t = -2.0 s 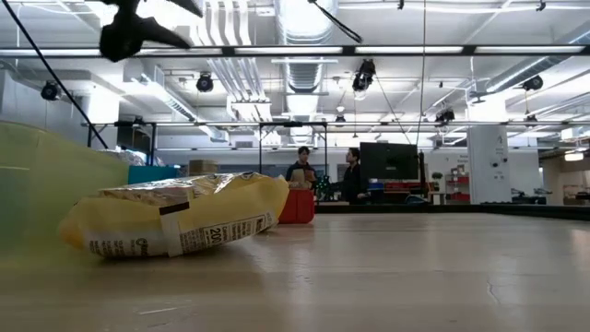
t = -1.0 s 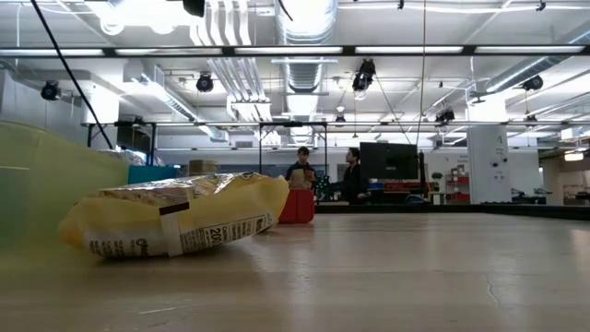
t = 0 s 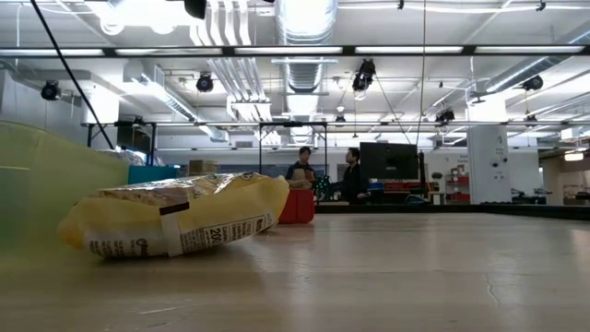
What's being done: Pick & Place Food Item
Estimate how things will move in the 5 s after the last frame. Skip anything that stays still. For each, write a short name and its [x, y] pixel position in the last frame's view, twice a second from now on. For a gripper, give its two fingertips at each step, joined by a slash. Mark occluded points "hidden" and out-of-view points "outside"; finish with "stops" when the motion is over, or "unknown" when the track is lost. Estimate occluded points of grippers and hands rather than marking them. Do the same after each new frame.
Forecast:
robot's left gripper: outside outside outside [60, 7]/[59, 6] outside outside outside outside outside outside outside
robot's right gripper: outside outside outside/[314, 11] [336, 5]/[356, 26] [350, 25]/[371, 42] [357, 43]/[379, 58] [358, 41]/[379, 57] [360, 38]/[381, 55] stops

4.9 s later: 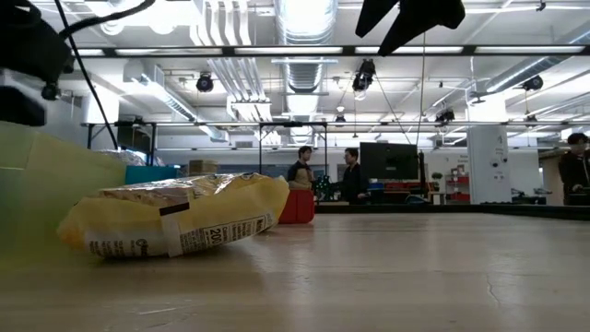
round orange item: hidden hidden hidden hidden hidden hidden hidden hidden hidden [13, 136] [11, 164]
robot's left gripper: outside outside outside outside outside outside outside outside outside [24, 204]/[28, 205] [16, 206]/[20, 207]
robot's right gripper: [361, 37]/[381, 54] [361, 37]/[381, 54] [361, 37]/[381, 54] [361, 37]/[381, 55] [361, 37]/[381, 54] [361, 37]/[381, 55] [362, 38]/[381, 54] [376, 55]/[386, 59] [420, 27]/[420, 31] outside outside

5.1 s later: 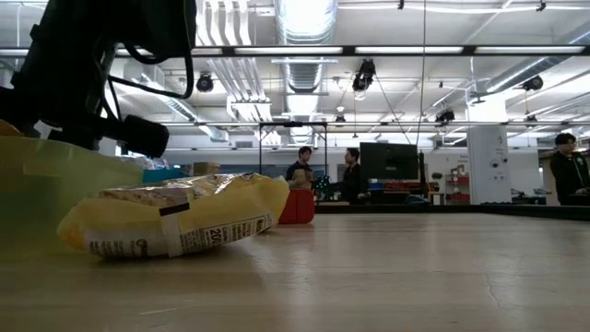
round orange item: [11, 171] [23, 196] [36, 205] hidden hidden hidden hidden hidden hidden hidden hidden
robot's left gripper: [15, 208]/[23, 209] [29, 212]/[43, 213] [22, 213]/[67, 217] [43, 183]/[92, 187] [66, 163]/[19, 163] [143, 126]/[140, 119] [203, 146]/[194, 145] [247, 165]/[216, 170] [241, 191]/[216, 196] [248, 209]/[226, 214] [243, 217]/[224, 221]
robot's right gripper: outside outside outside outside outside outside/[428, 2] stops

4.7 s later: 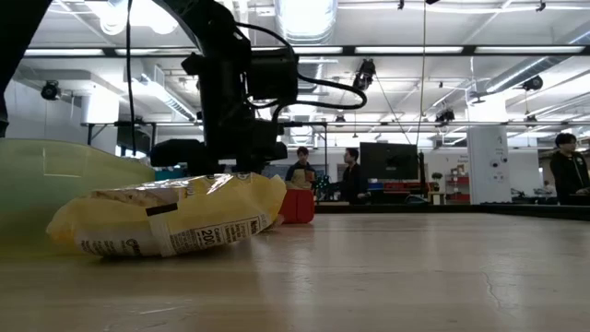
metal spoon: [227, 226] [231, 226] [235, 225] [238, 225] [242, 225] [244, 225] [246, 225] [242, 224] [240, 224] [243, 210] [244, 144]
robot's left gripper: [243, 216]/[219, 220] [238, 220]/[229, 222] [235, 221]/[229, 222] [242, 218]/[223, 222] [239, 220]/[217, 224] [234, 224]/[213, 229] [236, 226]/[215, 230] [225, 230]/[214, 232] [222, 228]/[217, 229] [236, 207]/[231, 208] [227, 157]/[222, 156]

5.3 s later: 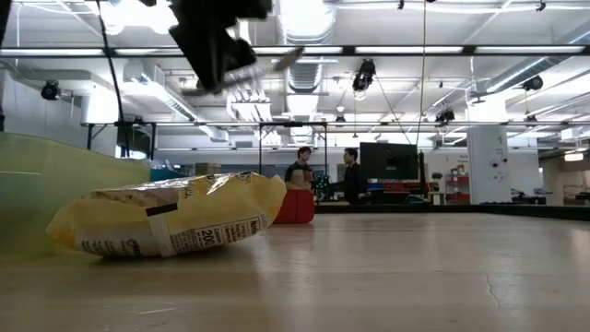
metal spoon: [243, 77] [118, 62] hidden hidden hidden hidden hidden hidden hidden hidden hidden
robot's left gripper: [216, 97]/[212, 94] [89, 69]/[83, 65] outside outside outside outside outside [87, 117]/[57, 88] [187, 142]/[179, 113] [220, 160]/[207, 135] [230, 166]/[231, 140]
robot's right gripper: outside/[427, 0] outside outside outside outside outside outside stops

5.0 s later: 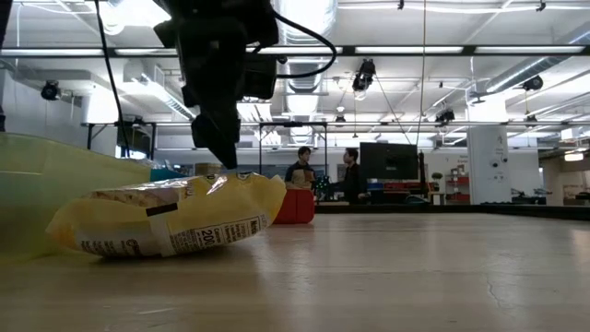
robot's left gripper: [230, 166]/[231, 140] [229, 165]/[234, 138] [231, 164]/[233, 135] [230, 163]/[232, 135] [229, 163]/[232, 134] [226, 160]/[225, 128] [225, 161]/[226, 128] [203, 167]/[203, 138] [214, 164]/[211, 134] [213, 169]/[207, 139] [243, 184]/[238, 158]

